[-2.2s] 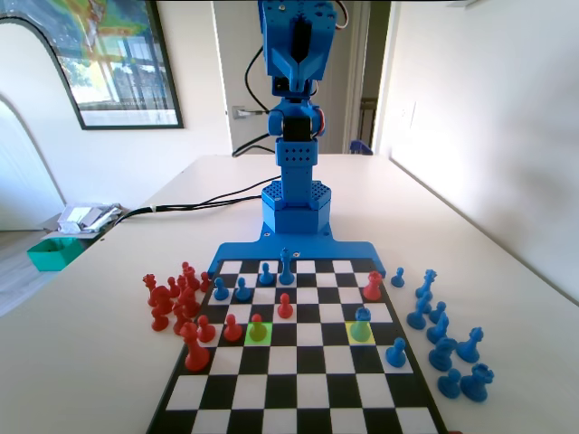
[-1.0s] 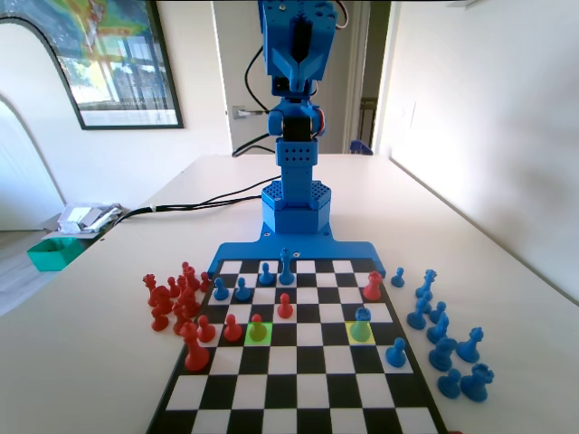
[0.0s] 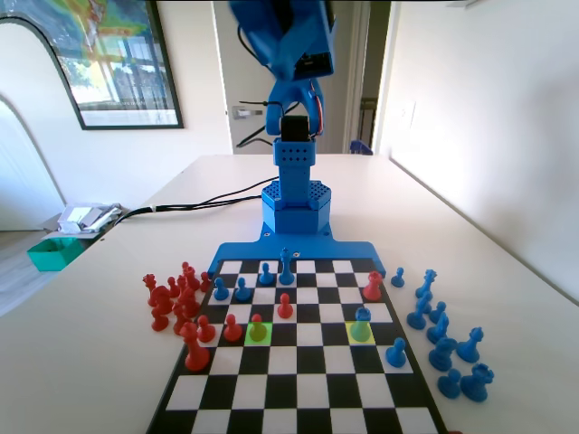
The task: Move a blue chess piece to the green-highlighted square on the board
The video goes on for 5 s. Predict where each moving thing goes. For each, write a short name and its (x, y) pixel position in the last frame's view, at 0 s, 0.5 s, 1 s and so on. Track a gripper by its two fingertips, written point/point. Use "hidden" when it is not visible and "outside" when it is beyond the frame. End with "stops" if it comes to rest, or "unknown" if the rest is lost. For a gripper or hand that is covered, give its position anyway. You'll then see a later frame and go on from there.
red pawn: (258, 328) (258, 328) (258, 328) (258, 328) (258, 328) (258, 328) (258, 328) (258, 329) (258, 331) (252, 326) (185, 305)
gripper: (269, 113)/(269, 113) (231, 212)/(231, 212) (231, 279)/(231, 280) (241, 314)/(245, 323) (246, 327)/(250, 337) (252, 335)/(256, 344) (251, 341)/(256, 350) (250, 346)/(255, 355) (254, 347)/(256, 349) (252, 344)/(253, 346) (191, 325)/(191, 327)

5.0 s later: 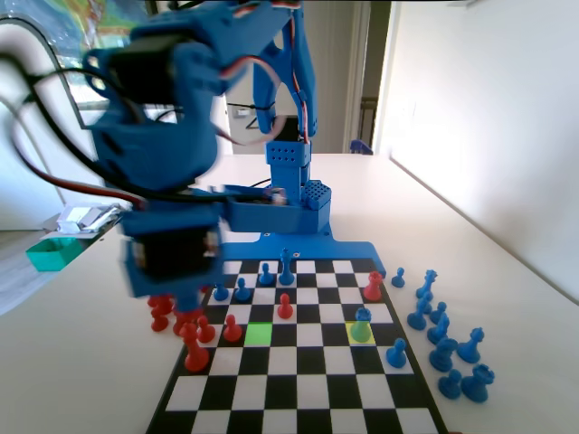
red pawn: (185, 305) (131, 294) (141, 309) (151, 324) (158, 333) (161, 331) stops
gripper: (191, 325)/(191, 327) (138, 312)/(137, 314) (144, 335)/(143, 338) (161, 341)/(160, 343) (164, 345)/(162, 352) (171, 335)/(168, 346) (143, 331)/(137, 347) (192, 295)/(197, 309) (302, 287)/(318, 295) (358, 301)/(376, 305) (351, 329)/(368, 333)

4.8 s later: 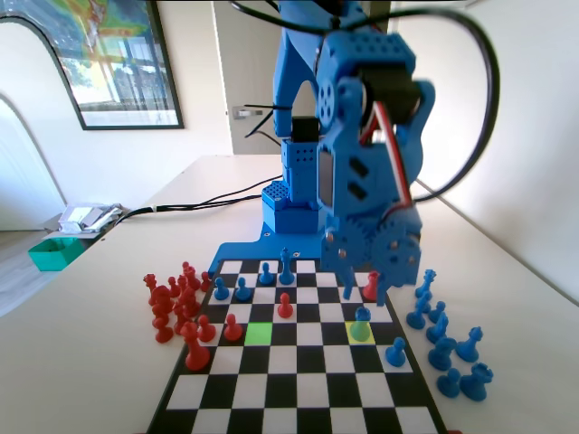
blue rook: (361, 325) (360, 324) (359, 324) (358, 325) (321, 318) (274, 311) (240, 308) (250, 312) (263, 315) (261, 323) (261, 325)
gripper: (353, 321)/(370, 325) (349, 334)/(366, 338) (347, 345)/(361, 349) (348, 344)/(354, 345) (333, 345)/(340, 347) (249, 328)/(253, 331) (226, 321)/(229, 324) (244, 324)/(247, 327) (254, 331)/(258, 334) (254, 338)/(258, 342) (254, 341)/(258, 344)

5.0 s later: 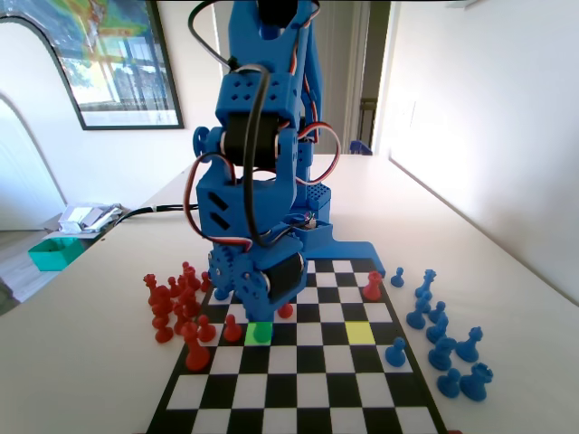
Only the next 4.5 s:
gripper: (254, 341)/(258, 344) (254, 344)/(264, 353) (258, 336)/(272, 349) (249, 292)/(249, 292) (224, 184)/(224, 184) (239, 130)/(239, 130) (263, 106)/(263, 106) (280, 119)/(280, 119) (292, 112)/(292, 112) (291, 112)/(291, 112)

